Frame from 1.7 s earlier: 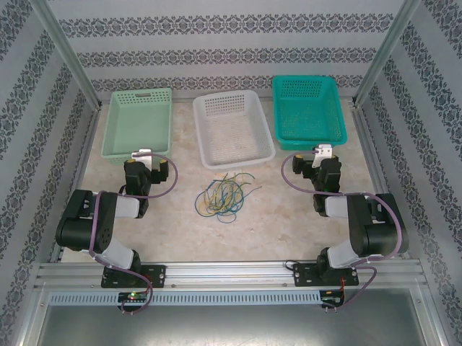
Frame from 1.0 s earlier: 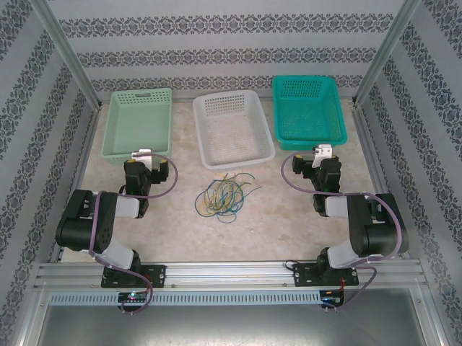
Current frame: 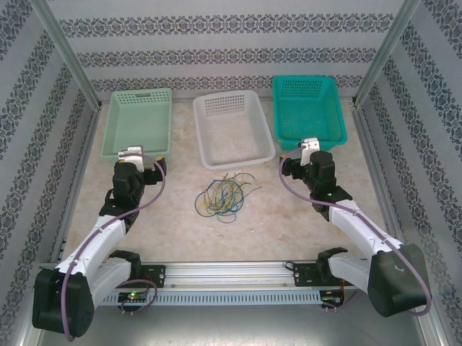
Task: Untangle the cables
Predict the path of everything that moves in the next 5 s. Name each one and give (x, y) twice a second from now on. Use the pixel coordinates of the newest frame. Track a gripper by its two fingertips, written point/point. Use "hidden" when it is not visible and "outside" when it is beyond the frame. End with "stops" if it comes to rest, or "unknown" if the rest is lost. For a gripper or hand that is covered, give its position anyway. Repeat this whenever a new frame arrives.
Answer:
yellow cable: (224, 193) (224, 193) (224, 193) (225, 194) (232, 194) (237, 195) (236, 196) (236, 198) (236, 201) stops
tangle of blue, green and yellow cables: (227, 197) (227, 197) (227, 197) (227, 197) (234, 198) (239, 199) (239, 201) stops
robot's left gripper: (132, 159)/(159, 158) (177, 173)/(199, 180) (207, 180)/(222, 189) (216, 182)/(225, 188) (216, 186)/(216, 186) (211, 182)/(211, 182) (195, 178)/(195, 178) (194, 175)/(194, 175) (199, 178)/(199, 178) (193, 178)/(198, 181) (191, 180)/(201, 186)
robot's right gripper: (286, 156)/(309, 153) (244, 172)/(259, 169) (241, 177)/(251, 176) (246, 175)/(246, 175) (276, 168)/(276, 168) (284, 182)/(284, 182) (280, 188)/(283, 189) (260, 180)/(278, 181) (236, 178)/(246, 175) (249, 180)/(249, 180) (256, 183)/(266, 182)

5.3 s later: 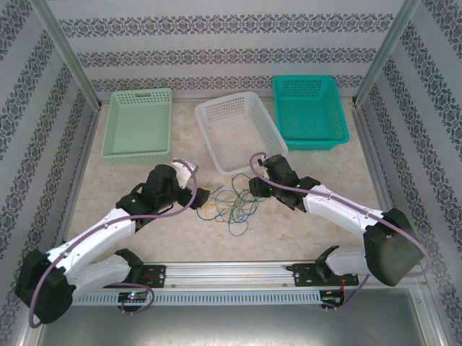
yellow cable: (218, 203) (218, 203) (218, 203) (217, 203) (213, 206) (211, 211) (211, 212) (211, 208) (210, 205) (209, 203) (208, 201)
robot's left gripper: (185, 176)/(207, 190) (169, 174)/(194, 185) (189, 179)/(211, 188) (198, 179)/(218, 181) (200, 180)/(218, 179) (176, 188)/(196, 185) (181, 208)/(198, 206) (194, 202)/(197, 202) (192, 190)/(192, 190) stops
robot's right gripper: (253, 185)/(265, 182) (254, 185)/(263, 183) (246, 176)/(262, 172) (226, 191)/(238, 184) (212, 193)/(222, 187) (224, 190)/(236, 185) (229, 186)/(241, 182) (233, 189)/(246, 185) (225, 200)/(239, 193) (226, 196)/(241, 189) (226, 208)/(239, 196)

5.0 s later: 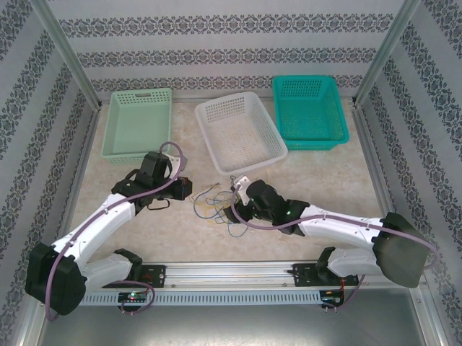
yellow cable: (208, 201) (206, 198) (203, 195) (202, 193) (203, 191) (204, 189) (205, 188) (209, 190) (209, 189) (212, 185) (228, 168)
tangle of blue, green and yellow cables: (238, 207) (240, 207) (242, 206) (244, 206) (246, 206) stops
robot's left gripper: (192, 187)/(192, 187) (196, 183)/(196, 183) (189, 177)/(189, 177) (175, 165)/(175, 165) (172, 164)/(172, 164) (179, 166)/(179, 166) (185, 171)/(185, 171) (191, 176)/(191, 176) (193, 176)/(193, 176) (193, 176)/(193, 176) (193, 172)/(193, 172)
robot's right gripper: (226, 207)/(239, 196) (223, 212)/(235, 198) (223, 207)/(232, 199) (229, 203)/(239, 197) (228, 204)/(244, 195) (232, 195)/(245, 190) (230, 170)/(238, 178) (218, 164)/(224, 174) (217, 168)/(220, 173) (221, 167)/(221, 167) (273, 135)/(273, 135)

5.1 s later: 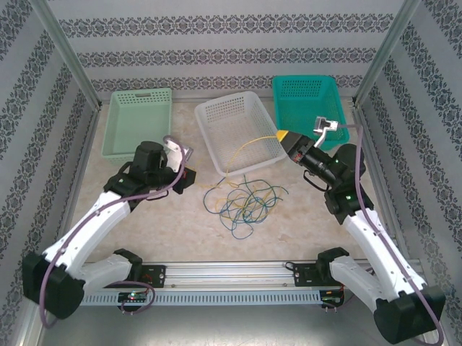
yellow cable: (231, 164) (243, 159) (236, 159) (216, 147) (197, 137) (208, 161) (216, 162) (256, 135) (302, 103) (307, 112) (306, 114)
robot's left gripper: (196, 174)/(197, 174) (187, 164)/(187, 164) (161, 149)/(161, 149) (156, 145)/(156, 145) (158, 121)/(158, 121) (189, 132)/(189, 132) (195, 132)/(195, 132) (188, 123)/(205, 124) (209, 127)/(226, 126) (215, 139)/(230, 137) (213, 139)/(227, 138)
robot's right gripper: (278, 133)/(278, 133) (303, 136)/(303, 136) (314, 157)/(314, 157) (304, 168)/(304, 168) (290, 161)/(314, 160) (229, 168)/(247, 150) (209, 164)/(221, 149) (228, 143)/(228, 143) (290, 86)/(290, 86) (295, 88)/(296, 88) (301, 90)/(303, 91)

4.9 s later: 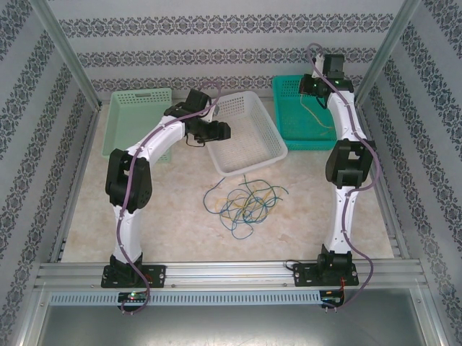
white plastic basket: (241, 133) (241, 134) (242, 133) (243, 130) (242, 129) (237, 128) (233, 127) stops
yellow cable: (310, 110) (299, 119) (301, 114) stops
yellow cable: (246, 204) (246, 204) (246, 204) (246, 204) (246, 204) (246, 204) (246, 204) (246, 204) (246, 204) (246, 203) (253, 179)
tangle of blue, green and yellow cables: (249, 205) (249, 205) (249, 205) (249, 205) (249, 205) (249, 205) (249, 205) (249, 205) (249, 205) (249, 205) (254, 193)
robot's left gripper: (214, 139)/(228, 137) (207, 134)/(225, 132) (207, 145)/(222, 144) (208, 137)/(217, 136) (203, 133)/(209, 133) (195, 132)/(208, 131) (191, 136)/(205, 135) (211, 155)/(223, 159) (228, 190)/(237, 199) (236, 194)/(242, 201) (243, 175)/(243, 175)
robot's right gripper: (302, 85)/(303, 85) (289, 102)/(307, 108) (296, 89)/(316, 96) (273, 132)/(292, 135) (277, 152)/(298, 152) (270, 153)/(287, 156) (262, 152)/(276, 154) (263, 151)/(280, 154) (280, 147)/(298, 151) (280, 148)/(298, 152) (270, 157)/(289, 159)

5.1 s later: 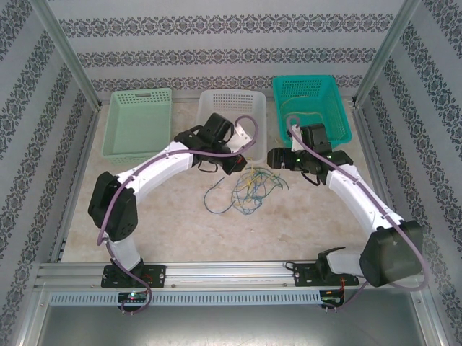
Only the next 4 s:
yellow cable: (255, 173) (256, 167) (255, 159) (256, 143) (255, 133) (259, 132) (259, 133) (260, 133) (265, 120)
tangle of blue, green and yellow cables: (255, 190) (261, 188) stops
robot's left gripper: (245, 166)/(245, 166) (246, 159)/(246, 159) (244, 153)/(244, 153) (238, 142)/(238, 142) (237, 131)/(237, 131) (240, 129)/(240, 129) (242, 131)/(242, 131) (243, 132)/(243, 132) (244, 137)/(244, 137)
robot's right gripper: (270, 158)/(289, 159) (259, 172)/(275, 169) (266, 182)/(282, 181) (261, 185)/(274, 185) (271, 156)/(287, 159) (272, 137)/(281, 146) (270, 127)/(277, 136) (269, 124)/(274, 132) (274, 100)/(275, 100)

